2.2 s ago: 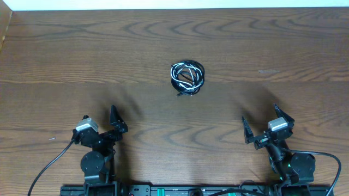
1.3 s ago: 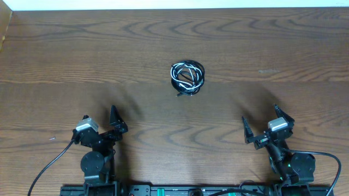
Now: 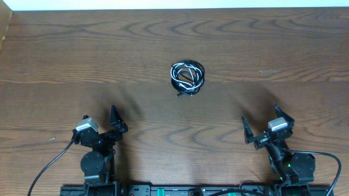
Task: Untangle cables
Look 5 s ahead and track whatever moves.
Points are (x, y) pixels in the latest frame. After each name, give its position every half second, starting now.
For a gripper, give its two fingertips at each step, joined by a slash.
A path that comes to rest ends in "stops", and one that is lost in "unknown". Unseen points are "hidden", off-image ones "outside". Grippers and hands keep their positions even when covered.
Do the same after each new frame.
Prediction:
robot's left gripper: (88, 116)/(114, 107) (88, 116)/(114, 107) (88, 116)/(113, 107) (88, 116)/(114, 107) (88, 116)/(113, 107) (84, 108)/(112, 99) (89, 84)/(119, 76) (113, 62)/(143, 58) (139, 59)/(166, 58) (159, 64)/(178, 61) (162, 72)/(175, 68)
robot's right gripper: (243, 117)/(272, 106) (243, 117)/(272, 106) (243, 117)/(272, 106) (244, 117)/(272, 106) (244, 117)/(272, 106) (245, 112)/(274, 101) (241, 88)/(268, 75) (235, 65)/(259, 56) stops

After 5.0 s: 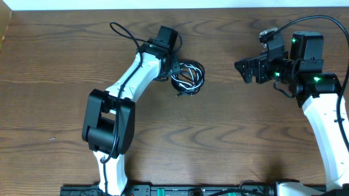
black cable: (188, 78) (188, 78) (189, 79) (191, 80) (196, 81) (197, 81) (197, 81) (198, 81) (199, 79) stops
white cable: (187, 76) (187, 76) (188, 77) (191, 79) (196, 79) (197, 79) (197, 79) (198, 79) (199, 79) stops
robot's left gripper: (162, 72)/(175, 68) (166, 71)/(172, 70) (170, 73)/(174, 72) (178, 73)/(179, 73) (189, 56)/(190, 56) (184, 69)/(193, 68) (187, 81)/(198, 78) (189, 88)/(198, 85) (188, 83)/(196, 80) (186, 78)/(195, 76) (193, 82)/(198, 81)
robot's right gripper: (236, 64)/(258, 56) (236, 64)/(258, 56) (236, 64)/(258, 56) (236, 63)/(258, 55) (228, 60)/(249, 55) (225, 63)/(245, 62) (233, 62)/(255, 65) stops

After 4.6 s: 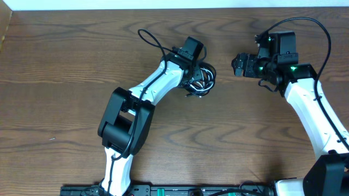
black cable: (199, 79) (201, 80) (204, 81) (204, 82) (204, 82) (203, 82) (214, 69) (214, 60) (211, 70) (213, 75) (214, 76)
white cable: (199, 79) (201, 81) (204, 82) (204, 82) (204, 82) (203, 82) (214, 76) (212, 61) (213, 71) (216, 75) (216, 76)
robot's left gripper: (186, 78)/(195, 76) (195, 82)/(197, 82) (195, 79)/(196, 79) (195, 65)/(196, 65) (193, 67)/(194, 66) (193, 67)/(194, 67) (192, 68)/(194, 68) (184, 67)/(204, 63) (184, 70)/(203, 69) (179, 67)/(198, 65) (189, 78)/(203, 72)
robot's right gripper: (233, 62)/(256, 65) (233, 63)/(256, 65) (233, 63)/(255, 65) (222, 66)/(235, 68) (212, 74)/(218, 74) (213, 73)/(213, 73) (215, 62)/(215, 62) (215, 59)/(215, 59) (215, 63)/(215, 63) (223, 64)/(223, 64) (224, 67)/(224, 67)

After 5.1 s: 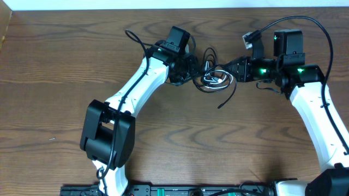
black cable: (214, 76) (213, 79) (213, 80) (207, 77) (190, 72) (177, 75) (178, 79) (187, 72) (187, 73) (189, 81) (193, 92)
white cable: (216, 76) (216, 76) (215, 77) (208, 75) (190, 69) (169, 71) (165, 74) (182, 66) (185, 65) (189, 70) (195, 80)
robot's left gripper: (191, 79)/(202, 73) (194, 87)/(204, 82) (199, 88)/(200, 88) (181, 73)/(182, 72) (143, 52)/(144, 51) (150, 52)/(150, 51) (175, 33)/(176, 33) (184, 31)/(184, 30) (186, 32)/(187, 31) (163, 48)/(163, 47) (145, 66)/(163, 61)
robot's right gripper: (225, 67)/(225, 67) (225, 68)/(225, 68) (227, 68)/(227, 68) (236, 70)/(236, 70) (256, 77)/(256, 77) (263, 76)/(280, 84) (224, 65)/(236, 63) (200, 67)/(210, 57) (195, 61)/(199, 57) (211, 72)/(211, 72) (214, 80)/(214, 80)

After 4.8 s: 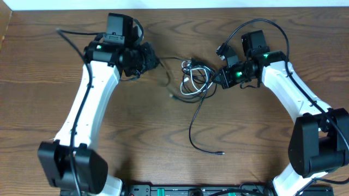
black cable: (193, 91) (192, 93) (191, 94) (191, 94) (192, 90) (193, 85) (192, 90) (194, 84) (197, 74) (198, 69) (170, 73)
white cable: (195, 80) (195, 80) (196, 80) (195, 80) (194, 76) (192, 72) (187, 74) (189, 66) (192, 59) (191, 59) (169, 57)
robot's left gripper: (150, 64)/(159, 61) (155, 60)/(173, 58) (179, 71)/(195, 75) (181, 75)/(193, 78) (186, 76)/(187, 76) (178, 66)/(179, 66) (187, 67)/(188, 67) (197, 57)/(197, 57) (200, 46)/(200, 45) (196, 43)/(197, 43) (184, 31)/(185, 31)
robot's right gripper: (213, 80)/(213, 80) (214, 81)/(214, 81) (215, 81)/(215, 81) (215, 81)/(215, 81) (215, 81)/(215, 81) (241, 75)/(241, 75) (248, 70)/(261, 71) (213, 62)/(224, 57) (199, 53)/(208, 51) (211, 61)/(221, 63) (246, 66)/(256, 69)

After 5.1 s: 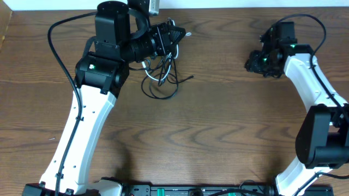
black cable: (164, 73) (173, 74) (180, 74) (183, 63) (190, 52) (199, 50) (201, 67) (206, 72) (212, 78) (214, 80) (210, 81)
white cable: (165, 57) (171, 60) (175, 61) (179, 57) (184, 46) (183, 37) (170, 50) (179, 56) (189, 62) (193, 64) (190, 66)
robot's left gripper: (183, 31)/(184, 31) (187, 34)/(188, 34) (191, 34)/(192, 34) (192, 31)/(192, 30) (192, 29)/(193, 28) (153, 12)/(153, 11) (141, 32)/(141, 31) (174, 43)/(174, 43) (187, 49)/(188, 49) (190, 50)/(191, 50) (190, 50)/(191, 50)
robot's right gripper: (245, 65)/(256, 67) (210, 58)/(217, 55) (184, 65)/(192, 59) (178, 56)/(197, 55) (190, 56)/(207, 58) (240, 68)/(256, 73) (255, 73)/(270, 77) (252, 63)/(268, 66) (250, 59)/(268, 60) (210, 59)/(222, 53) (194, 61)/(205, 60)

